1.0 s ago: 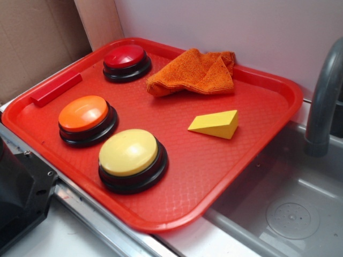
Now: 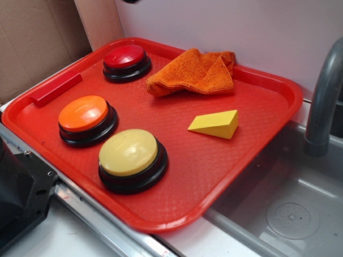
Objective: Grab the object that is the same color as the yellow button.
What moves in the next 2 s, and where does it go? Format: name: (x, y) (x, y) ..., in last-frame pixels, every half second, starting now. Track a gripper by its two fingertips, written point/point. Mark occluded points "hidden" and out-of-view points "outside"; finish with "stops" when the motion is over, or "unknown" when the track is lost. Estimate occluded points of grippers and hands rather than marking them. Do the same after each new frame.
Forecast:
robot's right gripper: outside/(141, 5) (227, 54)/(209, 76) (240, 102)/(208, 121) (240, 120)/(218, 147) (241, 133)/(223, 157)

